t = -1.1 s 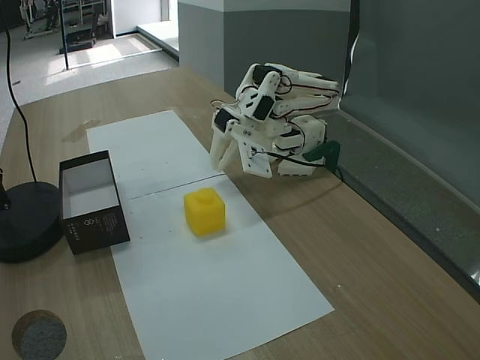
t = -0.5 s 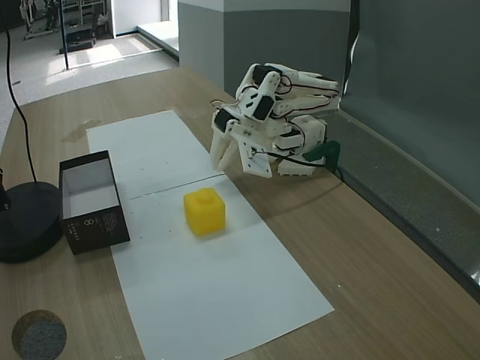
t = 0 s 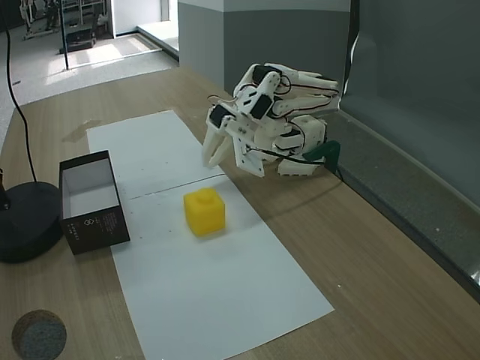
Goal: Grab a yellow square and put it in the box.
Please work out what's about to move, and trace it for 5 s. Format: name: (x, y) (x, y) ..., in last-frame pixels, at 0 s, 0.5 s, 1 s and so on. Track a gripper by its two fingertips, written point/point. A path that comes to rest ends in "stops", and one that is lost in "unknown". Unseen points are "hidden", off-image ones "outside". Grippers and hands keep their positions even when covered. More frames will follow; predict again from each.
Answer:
yellow toy block: (205, 211) (205, 211) (205, 211) (205, 211) (205, 211) (207, 210) (159, 171) (93, 129) (85, 170) (85, 191) (85, 195)
gripper: (209, 169)/(209, 169) (188, 127)/(184, 120) (213, 145)/(196, 132) (230, 170)/(202, 176) (228, 190)/(198, 210) (218, 202)/(192, 219) (198, 195)/(181, 202) (94, 135)/(73, 125) (95, 169)/(76, 164) (100, 172)/(64, 165) (139, 83)/(138, 82)

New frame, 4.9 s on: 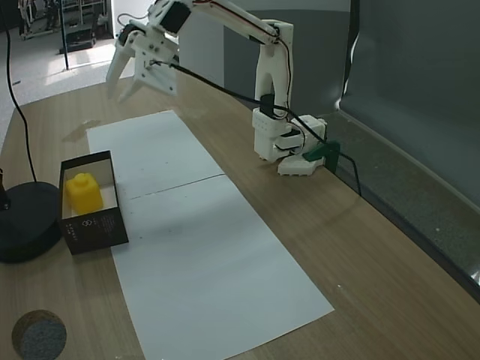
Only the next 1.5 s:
gripper: (118, 104)/(113, 102) (208, 61)/(208, 61) (203, 93)/(203, 93) (202, 148)/(202, 148)

